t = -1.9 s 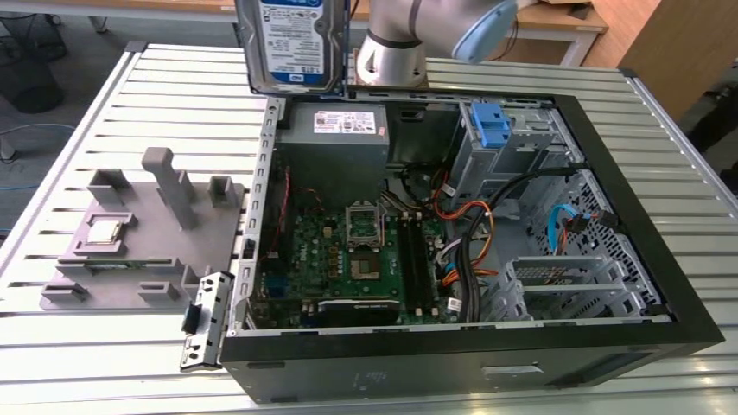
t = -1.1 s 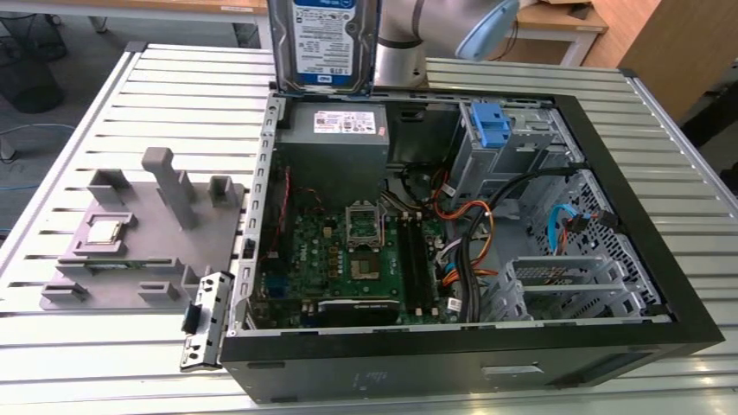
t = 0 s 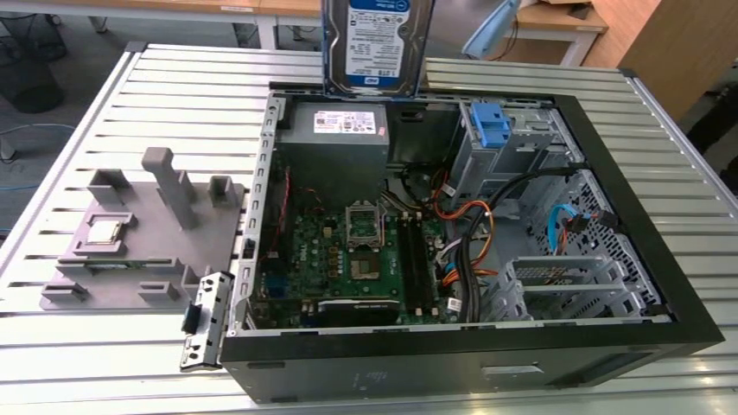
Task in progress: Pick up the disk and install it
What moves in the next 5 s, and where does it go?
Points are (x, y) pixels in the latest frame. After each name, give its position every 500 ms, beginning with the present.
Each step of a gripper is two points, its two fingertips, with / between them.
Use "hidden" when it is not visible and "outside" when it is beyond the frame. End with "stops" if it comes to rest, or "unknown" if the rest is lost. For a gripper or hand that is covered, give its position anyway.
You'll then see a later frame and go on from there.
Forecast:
hard disk in blue caddy: (375, 25) (391, 26) (403, 27) (409, 27) (410, 28) (411, 29) (412, 31) (413, 35) (415, 40) (416, 46) (418, 52)
gripper: outside outside outside outside outside outside outside outside/(424, 3) outside/(425, 8) outside/(427, 13) (426, 4)/(429, 19)

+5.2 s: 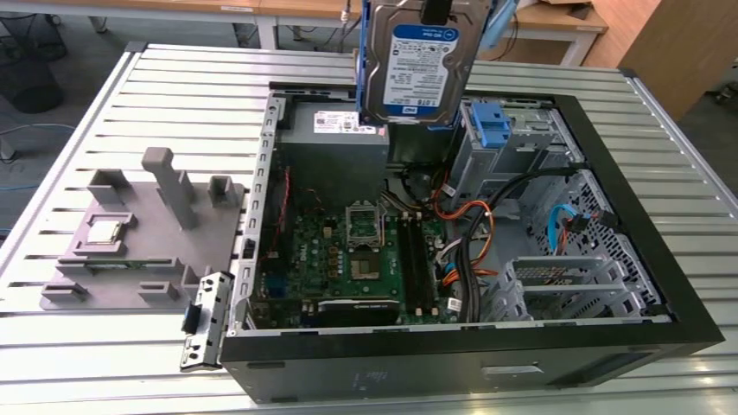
hard disk in blue caddy: (419, 54) (420, 59) (423, 66) (425, 74) (426, 80) (428, 89) (430, 97) (433, 105) (435, 113) (438, 121) (440, 129)
gripper: (426, 6)/(430, 21) (428, 11)/(431, 27) (430, 17)/(433, 33) (431, 23)/(435, 40) (433, 30)/(437, 47) (435, 37)/(439, 55) (437, 44)/(441, 63) (440, 52)/(444, 72) (442, 61)/(446, 81) (445, 68)/(449, 89) (447, 76)/(452, 97)

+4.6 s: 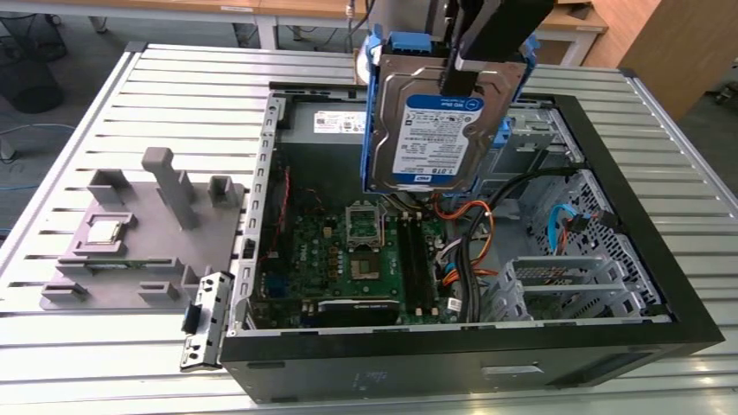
hard disk in blue caddy: (438, 122) (441, 131) (443, 139) (446, 147) (449, 156) (453, 165) (460, 170) (470, 172) (491, 172) (512, 173) (533, 174)
gripper: (445, 70)/(450, 91) (448, 77)/(453, 99) (450, 85)/(455, 108) (453, 94)/(459, 118) (457, 103)/(462, 128) (459, 112)/(466, 138) (462, 119)/(468, 145) (473, 120)/(480, 147) (495, 122)/(503, 148) (518, 123)/(528, 150) (543, 125)/(553, 151)

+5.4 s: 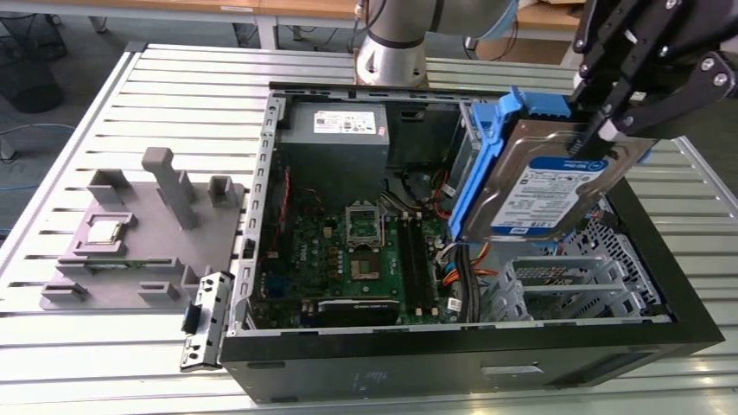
hard disk in blue caddy: (550, 175) (571, 176) (589, 177) (603, 180) (618, 183) (626, 187) (627, 194) (630, 205) (627, 210) (625, 213) (623, 216)
gripper: (563, 127)/(575, 153) (587, 129)/(600, 154) (609, 130)/(623, 156) (630, 132)/(645, 157) (647, 136)/(663, 161) (648, 143)/(664, 168) (651, 151)/(666, 177) (654, 161)/(670, 188) (652, 169)/(668, 195) (649, 172)/(664, 199) (647, 174)/(662, 201)

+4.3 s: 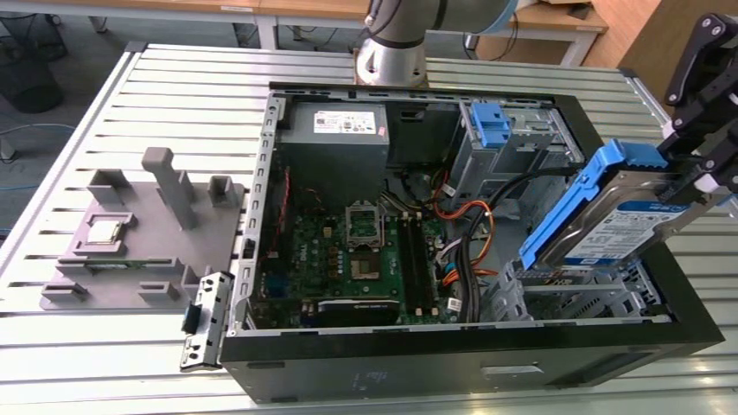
hard disk in blue caddy: (626, 212) (624, 215) (622, 217) (620, 220) (618, 223) (616, 225) (614, 227) (612, 229) (609, 232) (604, 238) (598, 245)
gripper: (651, 170)/(667, 196) (647, 174)/(663, 200) (646, 176)/(661, 202) (646, 178)/(661, 204) (645, 180)/(660, 207) (644, 181)/(659, 208) (643, 183)/(657, 210) (641, 184)/(656, 211) (636, 190)/(650, 216) (630, 197)/(643, 223) (624, 204)/(636, 230)

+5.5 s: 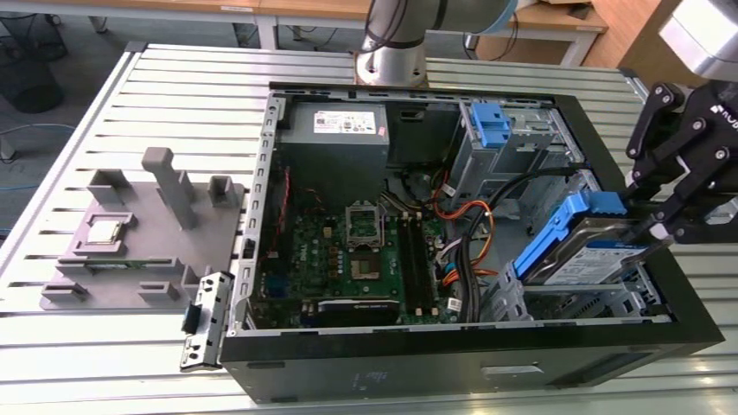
hard disk in blue caddy: (593, 251) (588, 257) (583, 262) (559, 286) (549, 296) stops
gripper: (618, 212)/(630, 237) (612, 219)/(624, 244) (607, 224)/(619, 249) (607, 224)/(619, 249) (606, 220)/(621, 253) (603, 223)/(617, 255) (597, 228)/(611, 260) (591, 232)/(605, 263) (588, 236)/(602, 267) (581, 236)/(595, 267) (575, 236)/(588, 267)

